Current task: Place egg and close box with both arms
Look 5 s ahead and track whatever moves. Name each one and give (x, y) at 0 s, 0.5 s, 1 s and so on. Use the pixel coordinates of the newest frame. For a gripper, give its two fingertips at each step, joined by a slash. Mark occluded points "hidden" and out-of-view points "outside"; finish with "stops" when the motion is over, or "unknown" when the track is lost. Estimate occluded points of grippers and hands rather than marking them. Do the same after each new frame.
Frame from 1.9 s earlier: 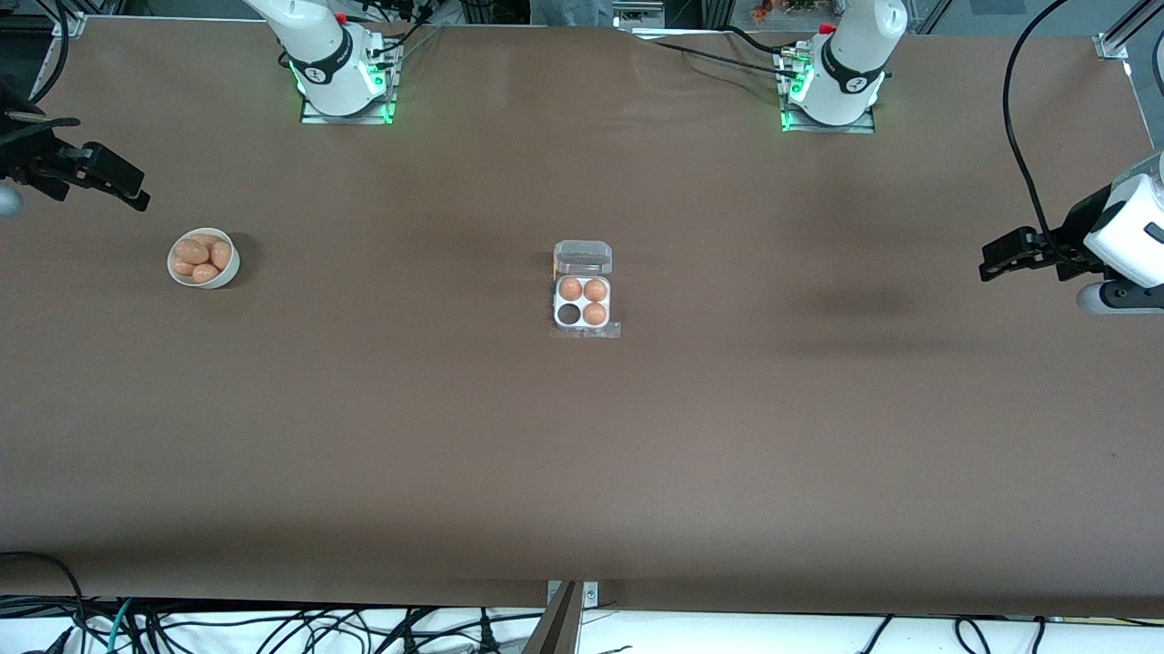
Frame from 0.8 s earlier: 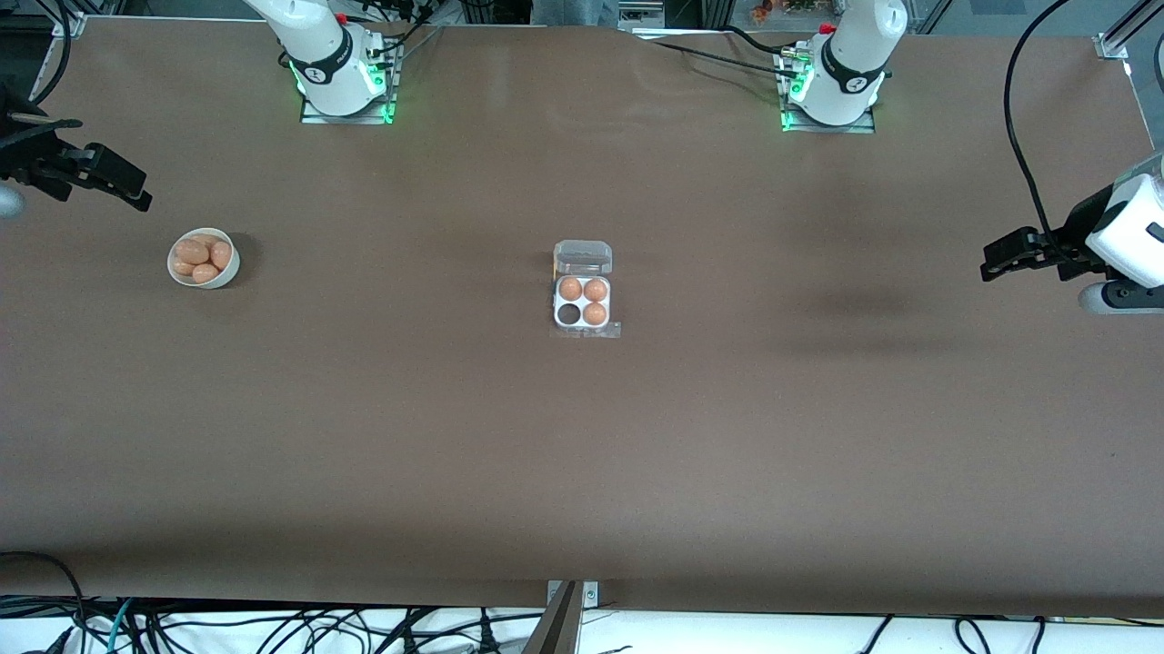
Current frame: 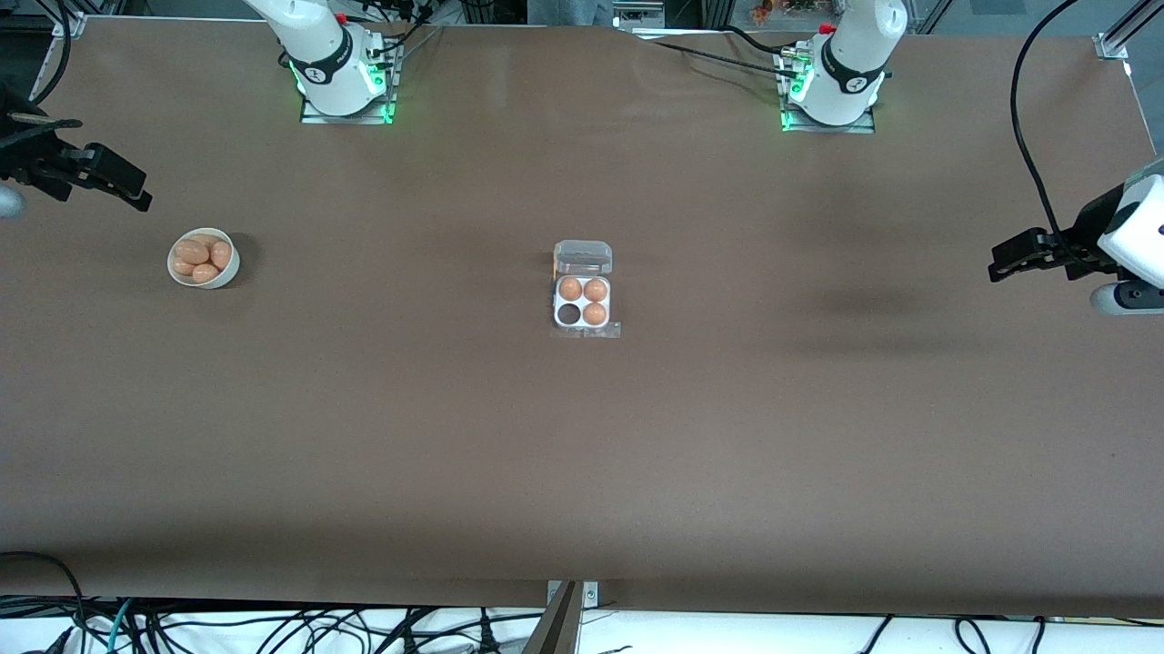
brown egg: (193, 251) (193, 251) (193, 251) (193, 251) (193, 251) (193, 251) (193, 251) (195, 252) (207, 259) (219, 265) hidden
robot's left gripper: (995, 274)/(1067, 272) (995, 274)/(1066, 272) (986, 274)/(1058, 272) (983, 274)/(1055, 273) (982, 275)/(1054, 273) (975, 280)/(1046, 279) stops
robot's right gripper: (72, 196)/(144, 205) (72, 196)/(144, 205) (105, 229)/(170, 237) (115, 274)/(168, 281) (151, 269)/(199, 270) (166, 262)/(212, 259) (179, 262)/(211, 259) (186, 261)/(208, 260) (184, 257)/(206, 256) (187, 271)/(211, 271) (333, 295)/(359, 299)

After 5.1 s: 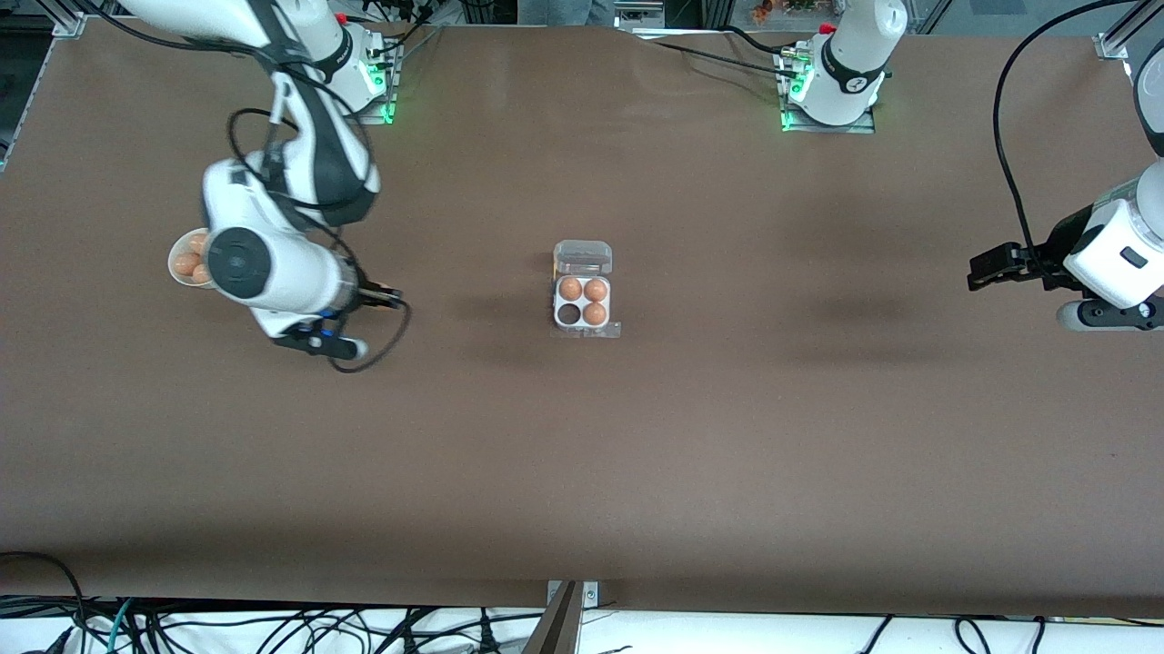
robot's left gripper: (973, 283)/(1043, 282) (973, 283)/(1043, 282) (973, 283)/(1043, 282) (973, 283)/(1043, 282) (973, 284)/(1042, 282) (972, 284)/(1041, 283) (970, 284)/(1040, 283) (836, 269)/(888, 263) (681, 210)/(694, 209) (613, 191)/(624, 190) (589, 204)/(592, 203)
robot's right gripper: (369, 299)/(395, 304) (495, 301)/(519, 311) (557, 300)/(578, 310) (565, 299)/(587, 309) (555, 297)/(595, 317) (526, 326)/(569, 351) (470, 346)/(515, 370) (323, 329)/(375, 337) (191, 246)/(254, 246) (81, 180)/(155, 186) (76, 184)/(148, 191)

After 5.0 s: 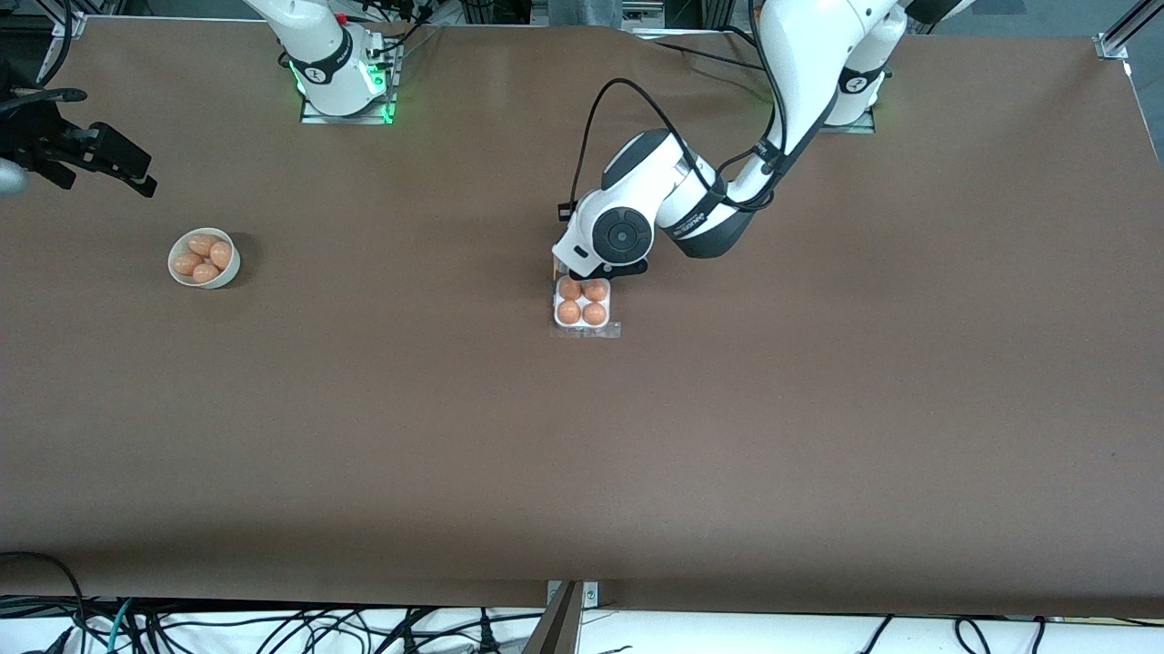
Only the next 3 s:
robot's left gripper: (590, 203)/(593, 202) (586, 217)/(589, 217) (595, 273)/(599, 273) (661, 322)/(688, 315) (782, 337)/(845, 311) (951, 320)/(1031, 311) (975, 289)/(1051, 284)

